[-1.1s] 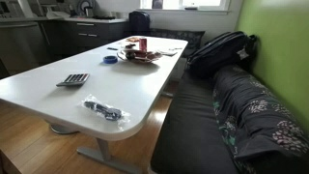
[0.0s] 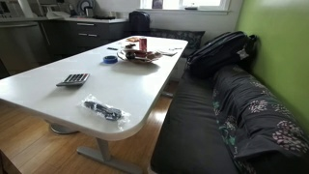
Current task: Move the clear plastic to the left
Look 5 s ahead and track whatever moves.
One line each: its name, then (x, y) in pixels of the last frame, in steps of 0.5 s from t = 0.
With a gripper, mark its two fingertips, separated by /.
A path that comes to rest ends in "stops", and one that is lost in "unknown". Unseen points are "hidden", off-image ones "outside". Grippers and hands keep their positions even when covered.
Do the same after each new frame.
clear plastic bag with black contents: (104, 111) (104, 111) (104, 111) (104, 111) (104, 111) (105, 111) (106, 105) (106, 80) (85, 60) (57, 47) (53, 51)
gripper: outside (82, 21)/(68, 25) (59, 84)/(64, 80) (67, 89)/(73, 83) (96, 89)/(103, 79) (89, 109)/(100, 98) (98, 110)/(102, 104) (104, 91)/(104, 90) (76, 59)/(76, 59) (51, 50)/(50, 50) (46, 54)/(46, 53)

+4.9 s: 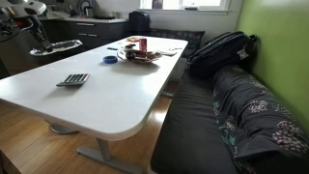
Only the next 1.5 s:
clear plastic bag with black contents: (56, 48) (43, 59) (42, 61) (41, 61)
gripper: (50, 51)/(49, 51) (37, 62)/(36, 62) (30, 64)/(29, 64) (36, 64)/(35, 64)

